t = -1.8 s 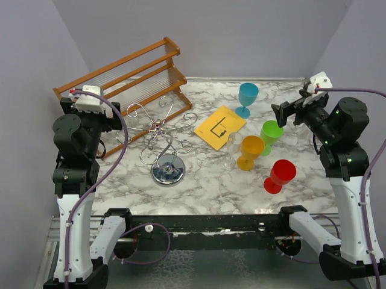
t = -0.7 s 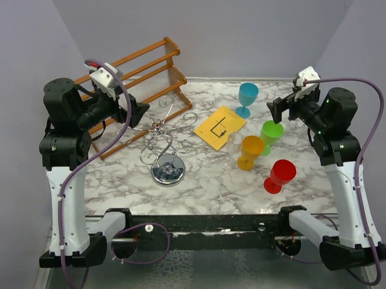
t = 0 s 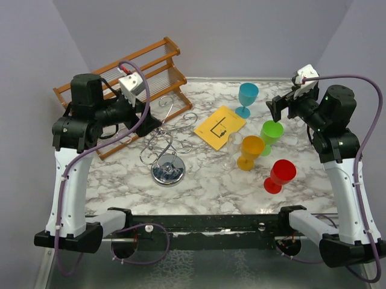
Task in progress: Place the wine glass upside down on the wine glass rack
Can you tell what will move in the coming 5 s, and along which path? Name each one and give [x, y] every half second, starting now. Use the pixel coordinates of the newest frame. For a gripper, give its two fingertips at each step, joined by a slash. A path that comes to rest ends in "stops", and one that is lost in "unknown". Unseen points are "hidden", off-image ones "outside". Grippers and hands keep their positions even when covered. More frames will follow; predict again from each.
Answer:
chrome wine glass rack: [161, 143] [161, 143] [165, 140] [171, 131] [180, 118] [180, 119] [180, 122] stops
clear wine glass: [232, 150] [232, 150] [232, 150] [232, 150] [232, 150] [232, 150] [232, 150] [232, 150] [231, 146] [238, 108] [233, 68]
robot's left gripper: [150, 108]/[162, 122] [160, 115]/[166, 122] [165, 118]/[165, 119] [176, 101]/[176, 102] [181, 94]/[182, 94] [181, 94]/[182, 94] [183, 93]/[185, 95] [177, 85]/[189, 97] [167, 84]/[183, 101] [159, 73]/[178, 89] [158, 61]/[179, 71]
robot's right gripper: [267, 101]/[292, 87] [267, 103]/[291, 88] [266, 103]/[291, 88] [266, 101]/[291, 86] [257, 109]/[277, 93] [245, 126]/[257, 110] [236, 133]/[243, 123] [235, 134]/[239, 128] [235, 135]/[236, 134] [245, 97]/[246, 95] [261, 44]/[262, 43]

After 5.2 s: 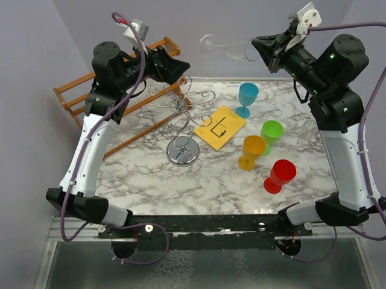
clear wine glass: [230, 49] [219, 58] [219, 58] [217, 59] [215, 60] [212, 62] [177, 60] [135, 62] [117, 105] [135, 119] [155, 116]
robot's left gripper: [170, 56]/[188, 63] [186, 60]/[190, 61] [187, 60]/[189, 60] [188, 60]/[190, 60] [186, 61]/[188, 61] [177, 57]/[179, 57] [138, 49]/[140, 50] [75, 47]/[77, 48] [91, 82]/[92, 83] [132, 89]/[132, 91] [154, 89]/[154, 90]
robot's right gripper: [253, 40]/[255, 38] [241, 47]/[242, 45] [241, 46]/[243, 45] [240, 48]/[241, 46] [240, 49]/[241, 48] [239, 55]/[244, 49] [248, 64]/[269, 43] [236, 102]/[253, 81] [236, 110]/[253, 89] stops

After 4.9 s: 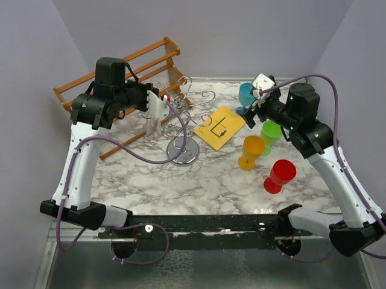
clear wine glass: [153, 118] [163, 108] [157, 106] [156, 112] [157, 116] [158, 113] stops
orange wine glass: [252, 152] [252, 152] [252, 152] [252, 152] [252, 152] [252, 152] [252, 152] [252, 152] [252, 152] [249, 152] [244, 130]
robot's left gripper: [152, 88]/[151, 90] [162, 83]/[162, 85] [156, 80]/[156, 82] [153, 85]/[153, 87] [153, 90]/[153, 92] [154, 94]/[154, 100] [153, 93]/[153, 102] [149, 83]/[151, 104] [148, 80]/[153, 105] [148, 80]/[153, 105] [146, 67]/[162, 90]
robot's right gripper: [237, 110]/[254, 89] [239, 109]/[255, 89] [238, 110]/[255, 89] [239, 110]/[255, 89] [239, 111]/[256, 91] [243, 126]/[258, 108] [247, 135]/[261, 119] [256, 142]/[268, 130] [258, 143]/[264, 137] [257, 144]/[260, 141] [249, 119]/[250, 118]

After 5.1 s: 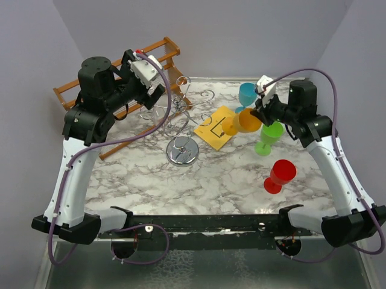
orange wine glass: [242, 122] [244, 81] [233, 71] [229, 73] [216, 68] [186, 52] [165, 39] [168, 51] [174, 70] [177, 82] [178, 91]
robot's left gripper: [148, 67]/[165, 88] [170, 62]/[185, 72] [192, 67]/[202, 72] [200, 72]/[203, 73] [196, 69]/[197, 69] [153, 44]/[153, 44] [132, 30]/[133, 30] [150, 36]/[151, 36] [162, 50]/[163, 50] [165, 65]/[165, 65] [170, 72]/[170, 72]
robot's right gripper: [251, 112]/[251, 111] [265, 63]/[266, 62] [248, 62]/[249, 61] [248, 61]/[249, 60] [245, 70]/[251, 62] [250, 85]/[270, 62] [242, 123]/[256, 100] [242, 127]/[255, 102] stops

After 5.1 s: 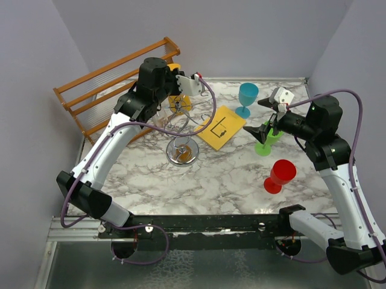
clear wine glass: [159, 111] [159, 111] [159, 111] [159, 111] [166, 105] stops
orange wine glass: [178, 93] [179, 98] [179, 98] [180, 97] [183, 98] [183, 101] [187, 100] [191, 99] [195, 98] [198, 96] [198, 96]
robot's left gripper: [170, 73]/[170, 74] [173, 79]/[173, 79] [174, 79]/[174, 80] [177, 78]/[177, 78] [181, 78]/[181, 79] [183, 81]/[183, 82] [188, 82]/[188, 82] [190, 82]/[190, 83] [194, 80]/[194, 80] [192, 75]/[192, 76] [192, 75]/[192, 76]

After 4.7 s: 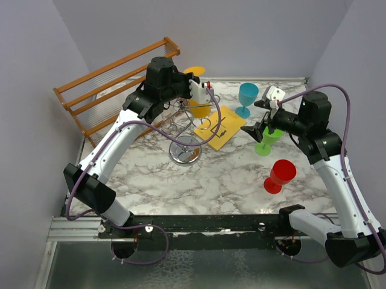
orange wine glass: [198, 96] [198, 95] [196, 96] [193, 98] [190, 100] [190, 100] [190, 98] [190, 98] [192, 97] stops
robot's left gripper: [192, 75]/[192, 76] [192, 75]/[193, 75] [190, 75]/[190, 76] [189, 77]/[189, 79] [188, 77]/[188, 81] [185, 78]/[186, 84] [183, 78]/[184, 84] [183, 77]/[183, 84] [183, 66]/[184, 73] [157, 41]/[178, 63] [149, 50]/[173, 71]
robot's right gripper: [241, 127]/[254, 104] [241, 127]/[254, 104] [241, 127]/[254, 104] [242, 127]/[255, 104] [242, 127]/[255, 104] [242, 127]/[255, 104] [242, 127]/[255, 104] [242, 128]/[255, 105] [248, 120]/[266, 100] [267, 114]/[288, 102] [272, 126]/[289, 118]

